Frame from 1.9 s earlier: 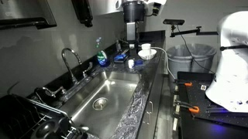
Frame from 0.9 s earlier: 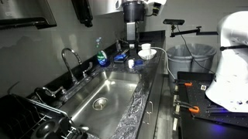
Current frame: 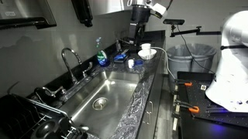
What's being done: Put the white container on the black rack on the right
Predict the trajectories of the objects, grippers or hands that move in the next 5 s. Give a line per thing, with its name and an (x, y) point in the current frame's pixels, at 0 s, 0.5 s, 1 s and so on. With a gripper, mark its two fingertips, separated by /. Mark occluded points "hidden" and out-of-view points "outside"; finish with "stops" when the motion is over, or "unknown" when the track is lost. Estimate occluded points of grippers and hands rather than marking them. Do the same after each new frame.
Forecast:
gripper: (137, 46)/(131, 49) (145, 45)/(137, 48) (150, 50)/(140, 54) (151, 54)/(141, 58) (150, 54)/(140, 58) (147, 55)/(137, 59) (144, 56)/(134, 60) (142, 57)/(133, 61) (142, 58)/(133, 62) (140, 60)/(131, 63) (137, 60)/(128, 64)

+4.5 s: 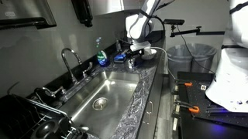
small white container: (131, 64) (131, 64) (131, 64) (131, 64) (131, 64) (130, 58) (131, 51) (131, 50) (129, 50) (126, 50) (124, 51)
gripper: (140, 60)/(131, 63) (137, 60)/(128, 63) (135, 64)/(127, 68) (136, 63)/(127, 67) (135, 64)/(129, 67) (133, 59)/(128, 61) (134, 51)/(129, 52) (134, 52)/(130, 53) (132, 52)/(127, 53) (129, 51)/(124, 52) (126, 53)/(122, 53)

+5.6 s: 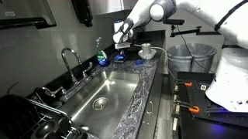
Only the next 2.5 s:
gripper: (125, 54)/(120, 55) (125, 53)/(119, 54) (125, 53)/(117, 54) (127, 51)/(119, 53) (132, 48)/(124, 50) (135, 48)/(126, 51)

